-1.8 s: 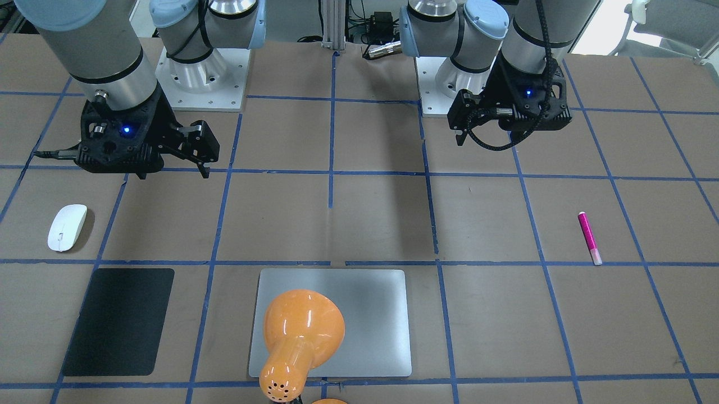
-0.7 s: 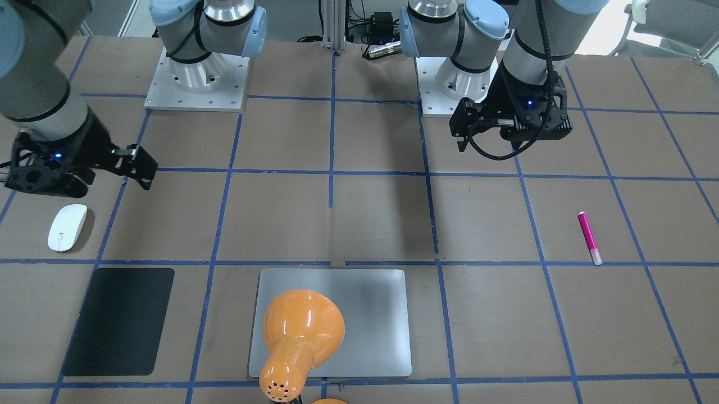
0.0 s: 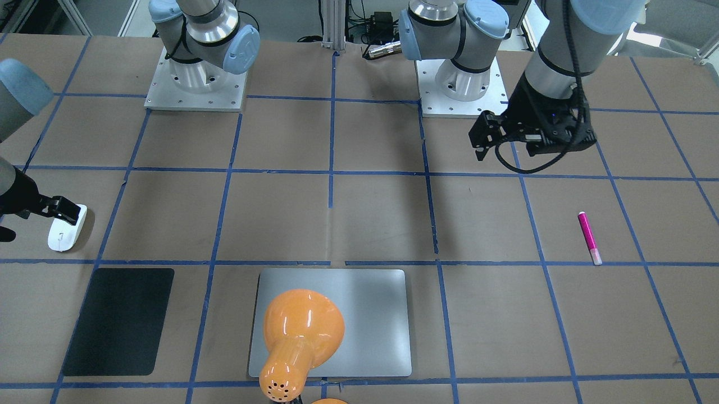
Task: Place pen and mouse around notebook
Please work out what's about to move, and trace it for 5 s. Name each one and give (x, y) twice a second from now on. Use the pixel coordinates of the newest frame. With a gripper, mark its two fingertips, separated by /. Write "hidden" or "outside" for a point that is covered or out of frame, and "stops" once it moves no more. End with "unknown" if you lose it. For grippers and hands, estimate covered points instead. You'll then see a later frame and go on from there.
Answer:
white computer mouse: (67, 227) (67, 227) (67, 227) (67, 227) (58, 235) (62, 250) (84, 277) (106, 304) (118, 319) stops
pink pen: (590, 238) (590, 238) (590, 238) (590, 238) (590, 238) (590, 238) (592, 238) (593, 239) (578, 245) (543, 258) (501, 265)
robot's left gripper: (526, 154)/(480, 157) (588, 167)/(545, 170) (615, 196)/(577, 196) (621, 219)/(584, 216) (619, 229)/(583, 226) (614, 237)/(579, 235) (606, 240)/(579, 238) (597, 241)/(586, 240) (600, 246)/(593, 246) (579, 263)/(573, 264) (505, 268)/(499, 271)
robot's right gripper: (76, 220)/(32, 214) (81, 226)/(39, 221) (87, 227)/(47, 223) (90, 227)/(52, 223) (82, 230)/(56, 227) (79, 259)/(49, 257) (125, 310)/(94, 310) (137, 314)/(107, 313) (141, 314)/(98, 313) (144, 300)/(93, 300) (191, 212)/(133, 214)

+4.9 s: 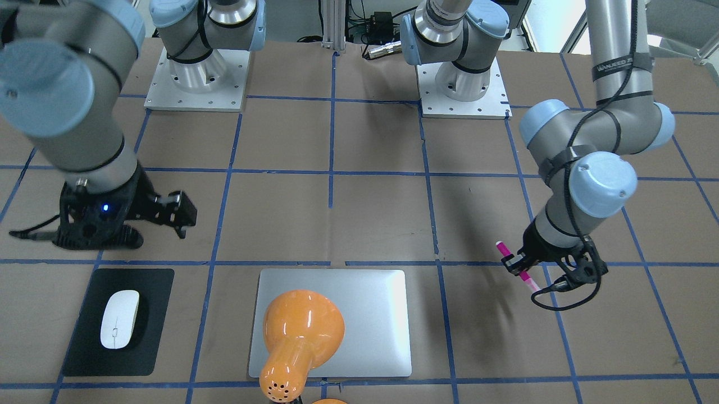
pink pen: (518, 267) (460, 258) (401, 249) (366, 242) (348, 234) (337, 231) (335, 234) stops
robot's left gripper: (524, 268)/(518, 271) (464, 267)/(459, 271) (404, 254)/(400, 260) (360, 235)/(357, 241) (344, 227)/(341, 233) (338, 229)/(337, 235) (336, 229)/(335, 236) (338, 220)/(333, 244) (360, 229)/(344, 258) (410, 236)/(379, 263) (468, 224)/(427, 239)
robot's right gripper: (179, 240)/(122, 241) (205, 188)/(147, 191) stops

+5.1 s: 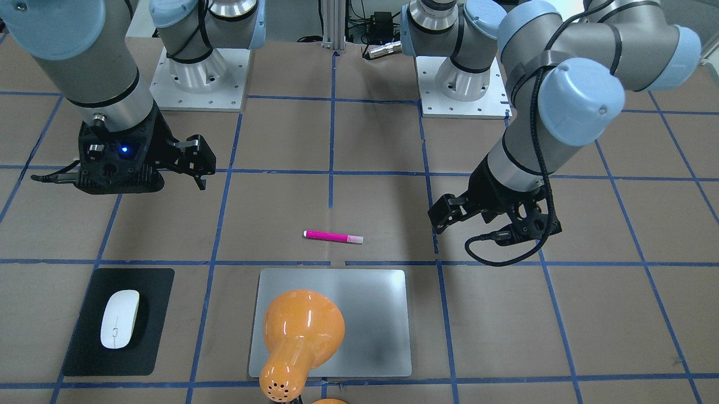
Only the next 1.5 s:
robot's left gripper: (479, 220)/(436, 231) (517, 198)/(469, 202) (533, 174)/(484, 178) (528, 162)/(478, 165)

